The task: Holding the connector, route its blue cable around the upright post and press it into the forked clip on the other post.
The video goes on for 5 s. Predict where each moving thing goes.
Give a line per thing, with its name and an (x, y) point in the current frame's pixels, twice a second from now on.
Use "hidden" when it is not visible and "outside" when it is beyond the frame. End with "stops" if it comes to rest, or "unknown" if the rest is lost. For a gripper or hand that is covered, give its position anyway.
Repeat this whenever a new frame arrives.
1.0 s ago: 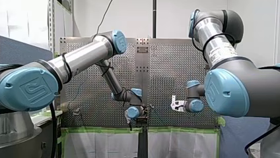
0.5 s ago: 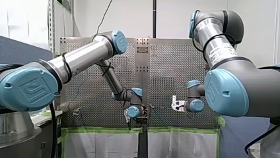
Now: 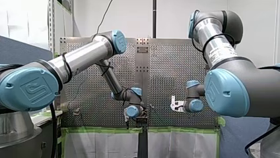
robot's left gripper: (144, 111) (146, 112) (146, 112) (146, 110) (149, 110) (150, 110) (150, 110) (149, 110) (145, 107) (140, 101) (138, 97)

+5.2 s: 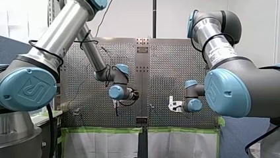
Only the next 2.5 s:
robot's left gripper: (137, 95) (133, 92) (128, 86) (122, 79) (119, 86) (119, 89)

